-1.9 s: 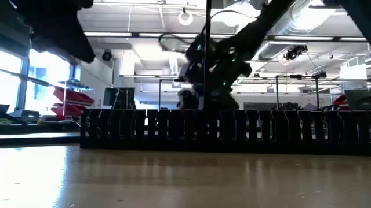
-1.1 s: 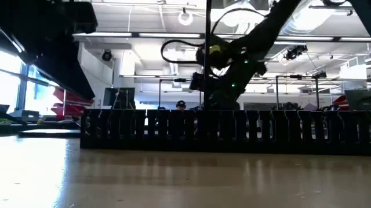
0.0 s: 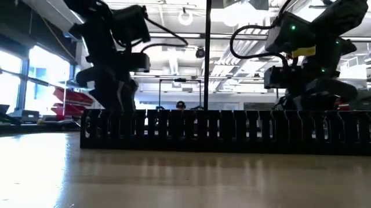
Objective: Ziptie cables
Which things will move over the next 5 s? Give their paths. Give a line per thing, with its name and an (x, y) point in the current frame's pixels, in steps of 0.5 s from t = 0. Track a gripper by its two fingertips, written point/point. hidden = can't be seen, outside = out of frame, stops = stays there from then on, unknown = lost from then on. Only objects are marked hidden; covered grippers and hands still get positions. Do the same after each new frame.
left gripper: (123, 128)/(133, 127) (117, 134)/(132, 132) (118, 135)/(131, 133) (134, 123)/(142, 121) (138, 121)/(145, 118) (138, 122)/(144, 120) (107, 138)/(127, 134) (108, 138)/(128, 134) (108, 138)/(128, 134) (121, 134)/(135, 131) (138, 122)/(146, 119)
right gripper: (294, 132)/(305, 135) (298, 132)/(310, 135) (298, 133)/(310, 135) (286, 126)/(296, 129) (292, 130)/(304, 132) (301, 135)/(315, 138) (303, 135)/(316, 138) (304, 135)/(317, 138) (304, 135)/(317, 138) (295, 131)/(305, 134) (281, 121)/(288, 123)

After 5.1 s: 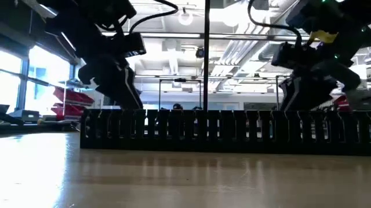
left gripper: (141, 120)/(148, 117) (143, 120)/(149, 117) (142, 120)/(148, 117) (141, 120)/(147, 117) (139, 120)/(146, 117) (135, 124)/(144, 122) (131, 129)/(142, 127) (126, 133)/(140, 132) (125, 133)/(139, 132) (125, 133)/(138, 131) (128, 135)/(144, 132)
right gripper: (278, 118)/(285, 121) (291, 132)/(301, 135) (270, 118)/(277, 121) (269, 127)/(279, 130) (272, 132)/(283, 135) (274, 132)/(285, 135) (276, 132)/(287, 135) (278, 132)/(289, 135) stops

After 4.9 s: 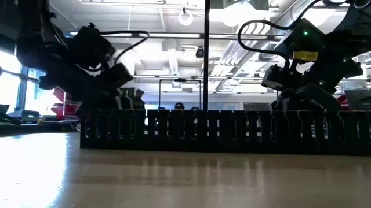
long black duct cover: (214, 132) (214, 132) (214, 131) (219, 125) (235, 90) (229, 77) (227, 98) (227, 92) (227, 94) (223, 106) (222, 109)
black zip tie: (206, 61) (206, 61) (206, 61) (206, 61) (206, 61) (205, 61) (201, 61) (205, 61) (205, 61) (183, 158) (175, 162)
left gripper: (124, 135)/(141, 132) (143, 135)/(155, 132) (141, 133)/(150, 130) (163, 118)/(169, 116) (159, 78)/(165, 76) (152, 68)/(160, 65) (154, 93)/(164, 91) (156, 84)/(163, 81) (158, 86)/(165, 82) (148, 104)/(162, 101) (143, 108)/(160, 105)
right gripper: (278, 132)/(290, 135) (278, 132)/(290, 135) (279, 130)/(288, 132) (281, 122)/(289, 125) (296, 106)/(308, 107) (325, 84)/(344, 86) (328, 102)/(346, 104) (315, 79)/(334, 75) (315, 79)/(333, 75) (312, 74)/(330, 66) (314, 92)/(341, 85)

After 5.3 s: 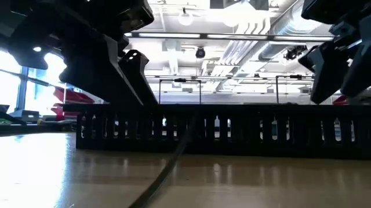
black slotted cable duct: (225, 132) (226, 132) (226, 132) (225, 132) (223, 129) (217, 120) (220, 121) (221, 130) stops
long black duct cover: (221, 112) (225, 116) (228, 120) (228, 121) (227, 116) (221, 101) (224, 108) (228, 113) (230, 109) (227, 99) (222, 87)
black zip tie: (170, 164) (183, 117) (195, 69) (198, 60) (202, 58) (200, 52) (207, 54) (213, 58) (207, 60) stops
left gripper: (141, 110)/(159, 108) (145, 106)/(161, 103) (150, 103)/(163, 98) (152, 101)/(164, 97) (155, 96)/(165, 91) (158, 78)/(166, 74) (164, 75)/(168, 70) (163, 78)/(169, 74) (164, 78)/(169, 73) (165, 73)/(160, 73) (166, 67)/(149, 74)
right gripper: (315, 103)/(347, 96) (326, 111)/(353, 110) (337, 120)/(359, 124) (337, 122)/(357, 127) (333, 121)/(347, 126) (330, 107)/(343, 111) (320, 107)/(331, 110) (310, 109)/(319, 111) (300, 95)/(308, 97) (292, 81)/(299, 85) (283, 66)/(291, 72)

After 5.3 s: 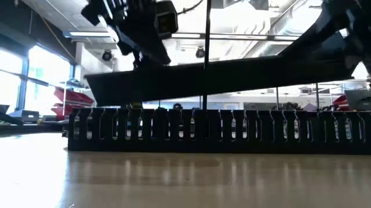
long black duct cover: (219, 79) (218, 72) (219, 78) (220, 87) (224, 83) (226, 82) (225, 74) (223, 74) (231, 87) (240, 81) (243, 104)
left gripper: (166, 64)/(142, 74) (161, 105)/(134, 90) (137, 106)/(125, 87) (112, 95)/(126, 94) (119, 94)/(130, 92) (123, 99)/(134, 96) (126, 104)/(132, 99) (119, 98)/(127, 93) (117, 99)/(125, 94) (126, 85)/(135, 86) (127, 72)/(138, 72)
right gripper: (277, 57)/(286, 64) (275, 51)/(284, 58) (276, 54)/(285, 61) (278, 62)/(288, 69) (279, 57)/(289, 64) (279, 53)/(289, 60) (278, 50)/(289, 57) (279, 50)/(289, 57) (286, 65)/(304, 74) (300, 38)/(329, 51) (322, 52)/(335, 57)

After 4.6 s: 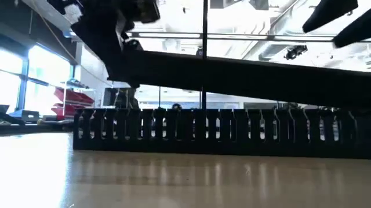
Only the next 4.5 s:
black slotted cable duct: (224, 132) (224, 132) (224, 132) (224, 132) (224, 132) (227, 132) (230, 132) stops
long black duct cover: (241, 79) (243, 111) (243, 122) (242, 128) (241, 133) (239, 134) stops
left gripper: (129, 81)/(138, 84) (126, 69)/(137, 69) (140, 73)/(150, 70) (157, 80)/(166, 76) (174, 88)/(182, 82) (172, 105)/(183, 99) (164, 124)/(182, 120) (163, 129)/(178, 126) (165, 128)/(175, 126) (162, 126)/(170, 125)
right gripper: (304, 30)/(334, 44) (326, 57)/(335, 60) (328, 80)/(337, 83) (325, 102)/(338, 106) (321, 124)/(339, 130) (313, 124)/(327, 129) (304, 118)/(312, 121) (309, 116)/(314, 118) (315, 111)/(321, 113) (307, 101)/(312, 103)

